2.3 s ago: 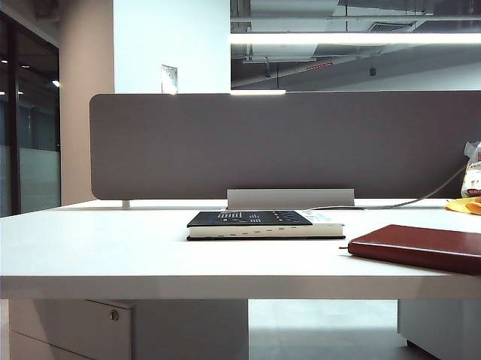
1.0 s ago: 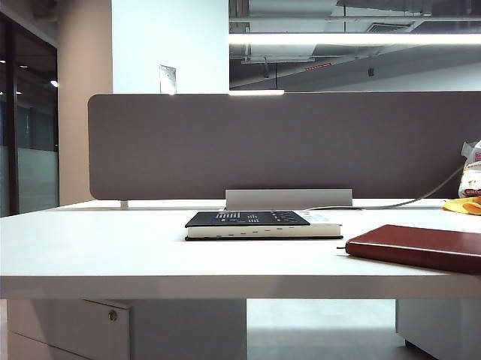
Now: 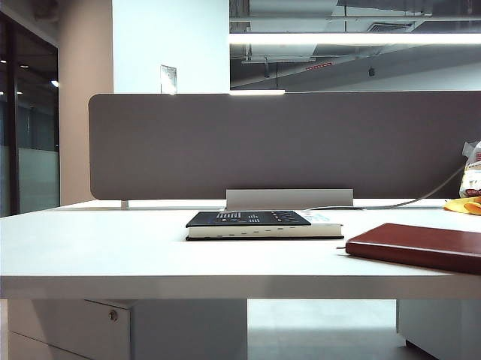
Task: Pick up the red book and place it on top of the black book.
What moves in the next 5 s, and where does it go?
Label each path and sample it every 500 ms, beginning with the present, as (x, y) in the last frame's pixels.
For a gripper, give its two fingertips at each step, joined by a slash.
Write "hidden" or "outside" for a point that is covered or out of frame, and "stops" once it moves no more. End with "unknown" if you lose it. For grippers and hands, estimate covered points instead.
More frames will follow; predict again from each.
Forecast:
red book: (434, 248) (425, 242) (413, 223) (406, 209) (386, 186) (381, 184) (390, 180) (370, 153) (363, 154) (334, 166) (316, 166)
black book: (265, 225) (265, 225) (265, 225) (264, 225) (255, 224) (247, 224) stops
robot's right gripper: outside outside outside outside (451, 150)/(454, 160) (457, 150)/(460, 160) (474, 146)/(477, 155) (437, 111)/(439, 121) (434, 125)/(436, 135) (401, 134)/(403, 143) (379, 135)/(381, 144)

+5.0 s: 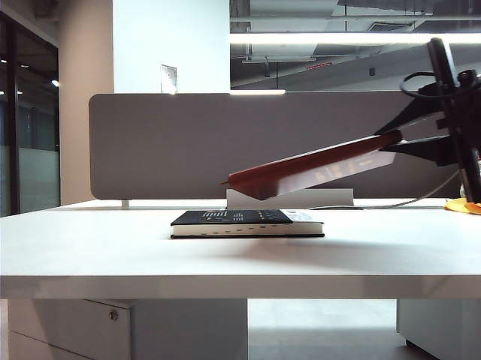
red book: (315, 166) (303, 174) (296, 178) (293, 187) (265, 190) (257, 194) (249, 196) (245, 198) (249, 200) (259, 202) (256, 205)
robot's right gripper: (376, 136)/(378, 144) (364, 147)/(366, 155) (359, 159)/(361, 167) (351, 165)/(353, 173) (320, 167)/(322, 174) (311, 178)/(312, 184) (304, 182)/(305, 188) (299, 186)/(300, 193) (298, 190)/(300, 197) (311, 197)/(312, 203) (306, 199)/(310, 213)

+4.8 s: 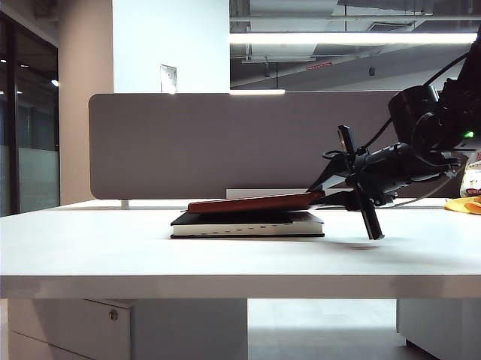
robot's right gripper: (308, 198)/(310, 204) (305, 192)/(311, 215) (304, 182)/(312, 215) (312, 188)/(320, 220) (329, 191)/(338, 223) (335, 178)/(340, 199) (341, 160)/(342, 165) (345, 147)/(346, 148) (352, 128)/(352, 129) (362, 126)/(362, 126) (379, 114)/(379, 115)

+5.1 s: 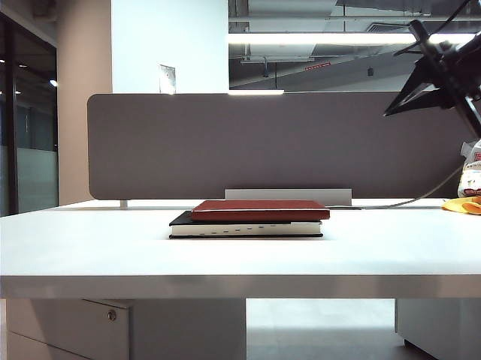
robot's right gripper: (385, 113)/(386, 114) (417, 84)/(417, 84) (439, 58)/(439, 59) (471, 29)/(471, 30) outside outside outside outside outside outside outside

